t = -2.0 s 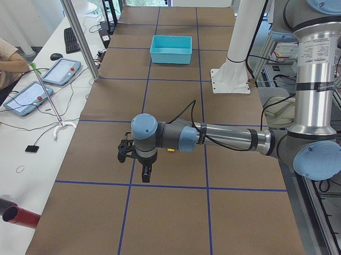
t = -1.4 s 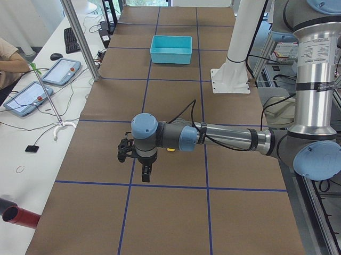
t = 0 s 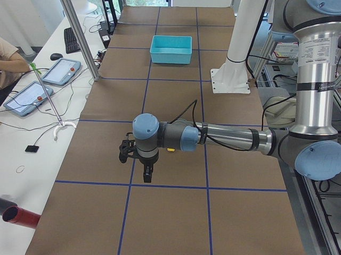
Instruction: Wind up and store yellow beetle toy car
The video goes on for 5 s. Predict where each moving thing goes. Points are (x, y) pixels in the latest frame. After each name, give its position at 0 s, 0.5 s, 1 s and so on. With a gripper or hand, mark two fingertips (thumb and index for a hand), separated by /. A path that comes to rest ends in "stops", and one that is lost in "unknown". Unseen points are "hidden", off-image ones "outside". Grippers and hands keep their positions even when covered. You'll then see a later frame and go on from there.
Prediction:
robot's left gripper: (149, 179)/(151, 160) (147, 177)/(150, 158) (141, 154)/(147, 139) (149, 134)/(158, 123) (165, 122)/(176, 113) (176, 123)/(189, 118) (173, 128)/(187, 127) (170, 130)/(184, 132) (168, 133)/(182, 135) (167, 134)/(181, 136) (166, 136)/(180, 138)

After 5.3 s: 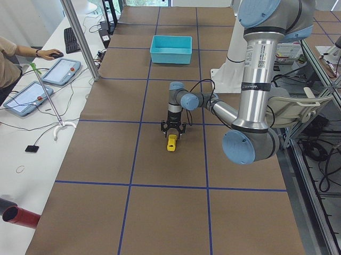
yellow beetle toy car: (172, 143) (170, 140) (170, 132) (169, 121) (168, 115) (166, 114) (164, 112) (162, 113) (161, 115) stops
robot's left gripper: (166, 137)/(179, 139) (168, 138)/(176, 138) (165, 126)/(172, 128) (164, 113)/(172, 114) (166, 111)/(173, 111) (163, 107)/(171, 107) (161, 107)/(168, 108) (160, 109)/(167, 109) (158, 110)/(166, 111) stops

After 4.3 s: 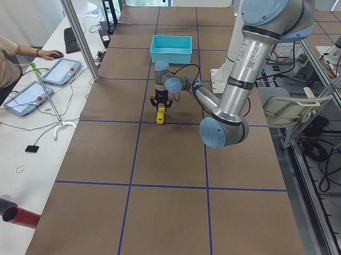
yellow beetle toy car: (160, 115) (161, 116) (161, 117) (161, 119) (161, 123) (160, 127) (160, 130) (160, 133) (160, 136) (159, 138) (159, 142)
robot's left gripper: (158, 111)/(165, 112) (159, 112)/(166, 113) (159, 112)/(166, 113) (159, 114)/(166, 115) (159, 117)/(166, 118) (158, 122)/(166, 123) (157, 126)/(165, 127) (158, 128)/(165, 129) (158, 131)/(165, 133) (157, 134)/(165, 136) (157, 137)/(165, 138)

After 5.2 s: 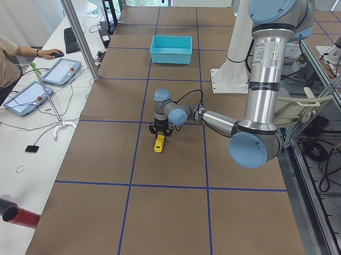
yellow beetle toy car: (159, 143) (159, 143) (159, 143) (164, 130) (179, 85) (185, 70) stops
human hand: (55, 57)/(62, 53) (55, 57)/(62, 53) (55, 57)/(62, 53) (55, 57)/(62, 53) (55, 57)/(62, 53) (52, 54)/(59, 50) (49, 50)/(56, 47) outside outside outside outside
robot's left gripper: (157, 138)/(165, 140) (156, 142)/(164, 144) (156, 144)/(163, 146) (151, 143)/(166, 145) (149, 143)/(164, 146) (143, 146)/(159, 147) (141, 152)/(154, 144) (139, 155)/(146, 141) (148, 165)/(151, 148) (153, 182)/(156, 162) (158, 190)/(160, 169)
robot's right gripper: (164, 4)/outside (164, 4)/outside (164, 4)/outside (164, 4)/outside (164, 4)/outside (164, 4)/outside (163, 4)/outside (161, 3)/outside (158, 3)/outside (153, 5)/outside (160, 11)/(156, 7)

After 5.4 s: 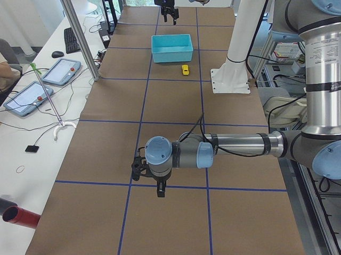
yellow beetle toy car: (185, 70) (185, 70) (185, 70) (185, 70) (185, 70) (185, 70) (185, 70) (185, 70) (185, 70) (183, 67) (177, 57)
robot's right gripper: (175, 25)/(167, 23) (186, 42)/(175, 40) (190, 54)/(178, 53) (195, 61)/(183, 61) (192, 64)/(181, 64) (194, 68)/(183, 67) (195, 69)/(184, 68) (194, 69)/(183, 69) (191, 70)/(185, 70) (185, 68)/(180, 68) (174, 55)/(169, 55)

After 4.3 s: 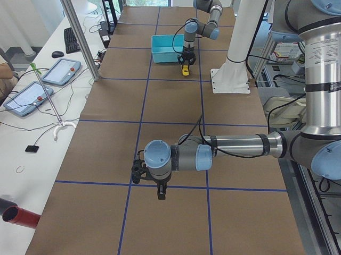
yellow beetle toy car: (185, 70) (179, 60) (172, 50) (169, 43) (171, 46) (173, 48) stops
robot's right gripper: (188, 69)/(183, 69) (178, 61)/(173, 60) (171, 45)/(166, 45) (173, 42)/(168, 42) (175, 45)/(171, 45) (177, 48)/(172, 48) (179, 46)/(169, 47) (170, 32)/(160, 31) (159, 16)/(154, 11) (161, 7)/(160, 2) (167, 8)/(168, 3)

